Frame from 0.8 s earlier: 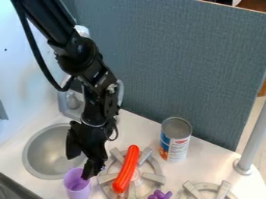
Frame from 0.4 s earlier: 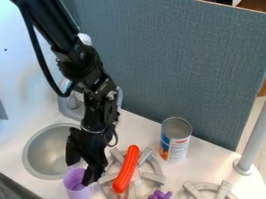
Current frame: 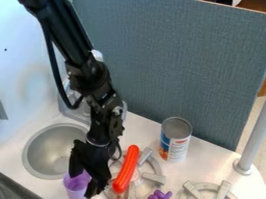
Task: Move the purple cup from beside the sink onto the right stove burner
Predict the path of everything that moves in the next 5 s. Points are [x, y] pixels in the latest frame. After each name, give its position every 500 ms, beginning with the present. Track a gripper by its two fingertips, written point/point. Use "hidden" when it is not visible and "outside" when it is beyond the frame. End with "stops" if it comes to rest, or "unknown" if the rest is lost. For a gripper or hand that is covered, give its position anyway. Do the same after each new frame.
purple plastic cup: [78, 185] [79, 185] [79, 183] [85, 173] [130, 155] [198, 177] [212, 189] [215, 197] [215, 197] [214, 197] [217, 197]
black robot gripper: [74, 176]/[89, 197] [78, 183]/[92, 197] [81, 188]/[92, 195] [86, 185]/[93, 184] [131, 168]/[138, 168] [194, 190]/[201, 191] [205, 197]/[212, 197] [211, 197]/[217, 197] [212, 197]/[222, 197] [209, 197]/[223, 197] [184, 174]/[194, 188]

